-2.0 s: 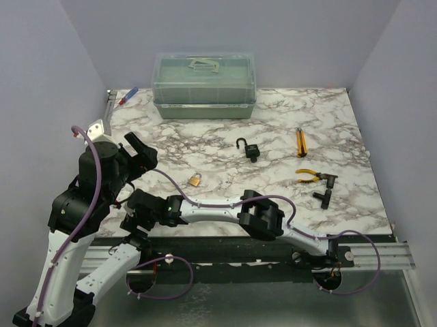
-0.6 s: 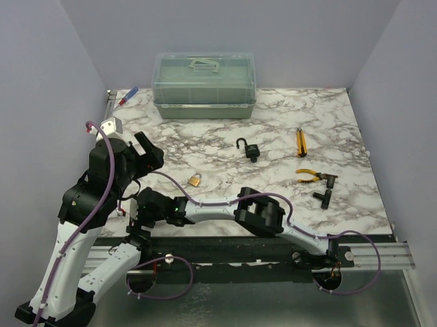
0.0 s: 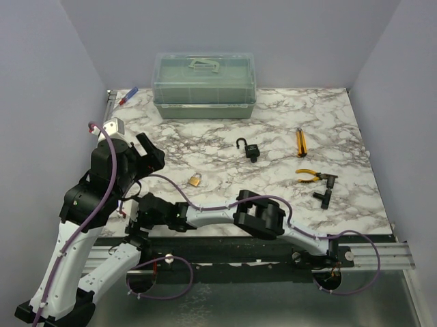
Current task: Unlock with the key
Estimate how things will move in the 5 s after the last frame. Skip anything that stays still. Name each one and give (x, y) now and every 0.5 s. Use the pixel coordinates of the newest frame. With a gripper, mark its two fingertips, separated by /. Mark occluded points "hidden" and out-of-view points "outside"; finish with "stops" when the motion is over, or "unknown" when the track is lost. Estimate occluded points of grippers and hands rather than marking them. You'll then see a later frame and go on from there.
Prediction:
robot's left gripper: (139, 161)/(162, 152) (141, 161)/(164, 152) (146, 163)/(169, 154) (149, 167)/(172, 160) (150, 168)/(173, 161) (150, 167)/(173, 160) (150, 167)/(173, 160) (150, 167)/(173, 160) (151, 167)/(173, 161) (167, 174)/(186, 169) (193, 188)/(204, 183)
robot's right gripper: (132, 233)/(135, 213) (155, 232)/(160, 212) (184, 228)/(192, 210) (214, 212)/(226, 197) (207, 208)/(221, 198) (213, 223)/(223, 216) (214, 219)/(223, 213) (215, 217)/(219, 214) (219, 213)/(219, 213) (232, 212)/(232, 212) (225, 207)/(225, 207)

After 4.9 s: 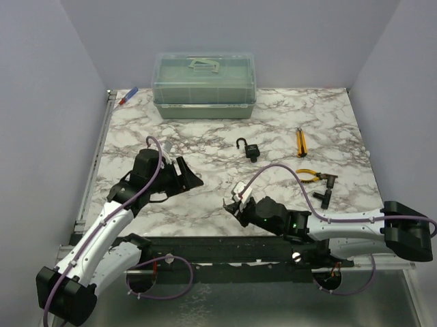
small silver key: (224, 203) (218, 204) (216, 203) (217, 203) (217, 203) (217, 200) (216, 187) (216, 179) (215, 176) stops
robot's left gripper: (190, 187)/(203, 182) (205, 187)/(212, 185) (212, 192)/(218, 190) (216, 195)/(220, 194) (218, 195)/(219, 194) (218, 194)/(218, 194) (216, 178)/(216, 178) (216, 168)/(216, 168) stops
robot's right gripper: (226, 207)/(226, 207) (219, 207)/(219, 207) (219, 207)/(219, 207) (219, 206)/(219, 206) (219, 206)/(219, 206) (219, 206)/(219, 205) (219, 205)/(230, 189) (225, 188)/(229, 177) (220, 187)/(221, 177) (214, 180)/(216, 171) (213, 178)/(214, 172)

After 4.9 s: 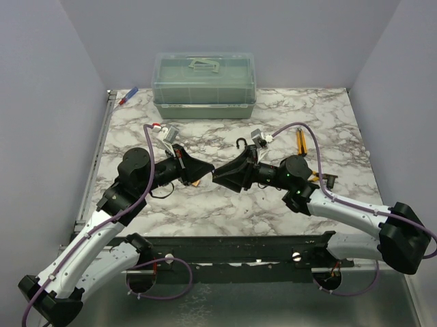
small silver key: (213, 174) (213, 174) (217, 171) (230, 168) (248, 173) (256, 178) (257, 181) (257, 183) (258, 184) (259, 185) (260, 187)
robot's left gripper: (214, 166)/(214, 166) (214, 166)/(214, 166) (208, 162)/(217, 167) (190, 162)/(210, 165) (180, 162)/(203, 165) (180, 165)/(203, 172) (177, 167)/(197, 172) (184, 175)/(200, 180) (187, 179)/(201, 184) (191, 181)/(198, 183) (193, 182)/(201, 181)
robot's right gripper: (213, 178)/(214, 171) (213, 177)/(213, 175) (214, 175)/(214, 175) (231, 168)/(231, 168) (251, 177)/(251, 177) (258, 181)/(258, 181) (258, 186)/(259, 186) (258, 186)/(258, 186) (259, 186)/(259, 186) (260, 187)/(260, 187) (262, 190)/(262, 190)

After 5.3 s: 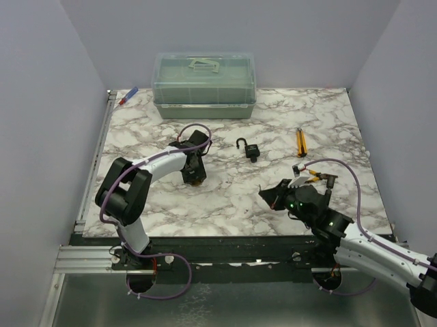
small silver key: (260, 188) (259, 189) (259, 189) (259, 189) (255, 191) (243, 194) (229, 191) (222, 185) (216, 178) stops
robot's left gripper: (195, 182)/(202, 180) (192, 185)/(207, 181) (192, 184)/(203, 182) (194, 184)/(202, 183) (195, 178)/(203, 176) (198, 175)/(206, 171) (204, 169)/(211, 164) (211, 170)/(217, 164) (211, 172)/(217, 167) stops
robot's right gripper: (261, 191)/(261, 191) (260, 193)/(260, 193) (260, 192)/(261, 192) (260, 192)/(261, 192) (257, 194)/(257, 194) (245, 197)/(245, 197) (231, 193)/(231, 193) (221, 181)/(221, 181) stops

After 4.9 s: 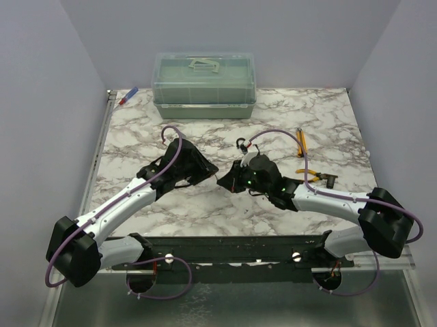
robot's left gripper: (211, 174)/(217, 169) (211, 174)/(217, 168) (212, 173)/(218, 168) (211, 173)/(217, 168) (211, 172)/(217, 168) (211, 171)/(217, 167) (213, 170)/(219, 166) (214, 167)/(220, 164) (215, 168)/(221, 165) (216, 167)/(226, 164) (214, 168)/(228, 164)
robot's right gripper: (218, 181)/(219, 181) (218, 181)/(218, 181) (218, 181)/(218, 181) (217, 180)/(217, 179) (216, 179)/(216, 179) (217, 177)/(217, 177) (218, 172)/(218, 172) (218, 170)/(218, 170) (219, 171)/(219, 171) stops

